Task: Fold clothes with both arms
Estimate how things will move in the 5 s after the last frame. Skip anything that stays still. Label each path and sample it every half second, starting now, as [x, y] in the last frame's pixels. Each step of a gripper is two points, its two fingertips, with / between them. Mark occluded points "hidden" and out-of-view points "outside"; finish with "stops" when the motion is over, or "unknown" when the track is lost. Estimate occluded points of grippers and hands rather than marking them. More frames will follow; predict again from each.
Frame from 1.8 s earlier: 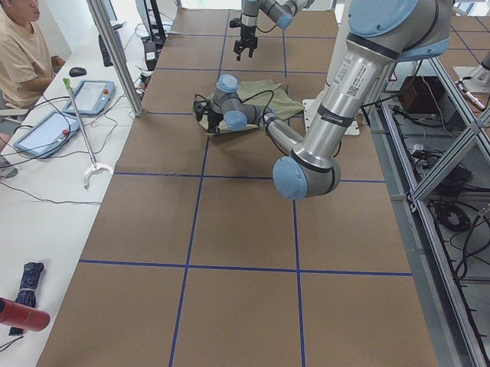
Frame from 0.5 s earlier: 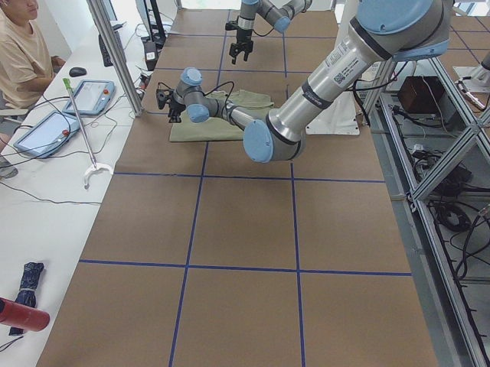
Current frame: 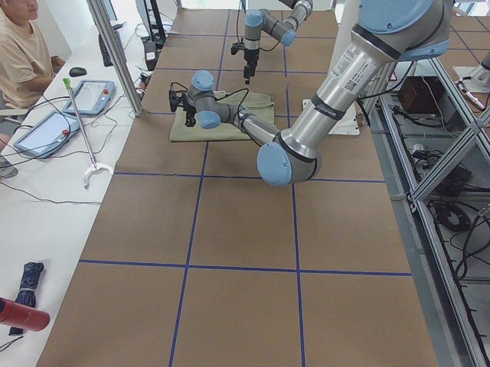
robot's left gripper: [187, 125]/[185, 112] [189, 130]/[188, 117] [191, 135]/[189, 122] [192, 138]/[190, 124] [192, 138]/[190, 124] [192, 138]/[190, 125] [192, 138]/[191, 124] stops
robot's right gripper: [247, 84]/[252, 77] [261, 98]/[260, 87] [263, 106]/[260, 94] [268, 107]/[263, 95] [270, 108]/[265, 96] [271, 107]/[266, 95] [272, 94]/[266, 82] [273, 85]/[267, 72] [256, 94]/[252, 82] [249, 103]/[247, 95] [249, 102]/[248, 98]

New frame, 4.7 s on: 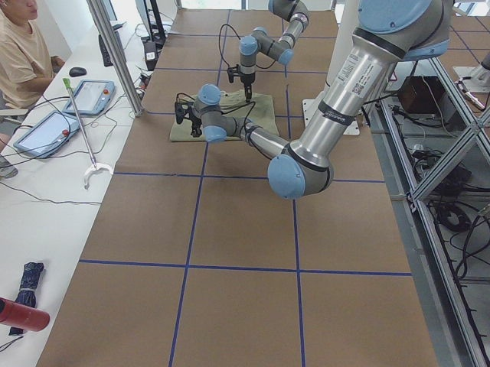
robot's left gripper: [193, 134]/[191, 120] [193, 134]/[191, 120] [193, 134]/[191, 120] [193, 134]/[191, 120] [193, 134]/[191, 119] [193, 133]/[191, 119] [193, 133]/[191, 119] [193, 132]/[191, 118] [193, 132]/[191, 118] [194, 132]/[192, 117] [230, 126]/[225, 113]
robot's right gripper: [248, 103]/[247, 97] [249, 100]/[249, 100] [250, 97]/[250, 97] [254, 93]/[254, 93] [254, 96]/[255, 89] [257, 97]/[263, 88] [260, 100]/[268, 94] [261, 101]/[270, 95] [265, 101]/[271, 97] [269, 98]/[269, 98] [270, 95]/[271, 95]

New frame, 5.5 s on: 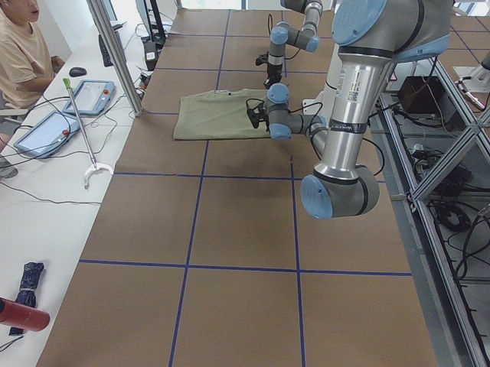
robot's left gripper: [267, 131]/[262, 119] [281, 135]/[276, 125] [280, 137]/[276, 128] [278, 131]/[278, 131] [281, 124]/[281, 124] [287, 108]/[286, 107] [250, 102]/[250, 102] [221, 110]/[221, 110] [203, 118]/[203, 117] [190, 130]/[188, 117] [175, 141]/[179, 124]
robot's right gripper: [271, 95]/[271, 95] [271, 95]/[272, 95] [271, 95]/[271, 95] [271, 95]/[272, 94] [277, 88]/[278, 88] [279, 75]/[279, 75] [250, 71]/[251, 71] [224, 78]/[225, 78] [210, 88]/[211, 88] [193, 80]/[199, 75] [189, 56]/[194, 50]

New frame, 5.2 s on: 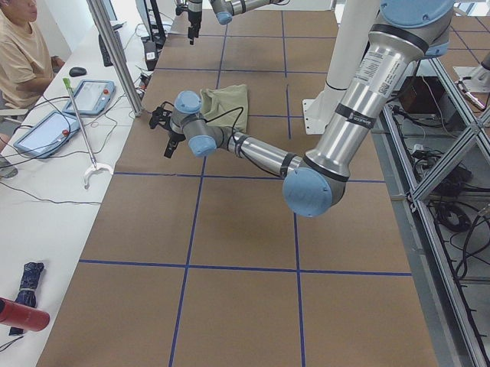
robot's left gripper: [168, 156]/[177, 139] [158, 179]/[173, 163] [164, 202]/[180, 182] [173, 220]/[186, 198] [173, 221]/[186, 197] [186, 234]/[196, 209] [190, 239]/[199, 214] [194, 242]/[203, 217] stops
robot's right gripper: [193, 45]/[197, 39] [210, 27]/[212, 21] [227, 17]/[228, 10] [235, 12]/[235, 4] [241, 15]/[241, 8] [240, 15]/[240, 8] [240, 15]/[241, 8] [240, 16]/[240, 9] [240, 18]/[240, 11] stops

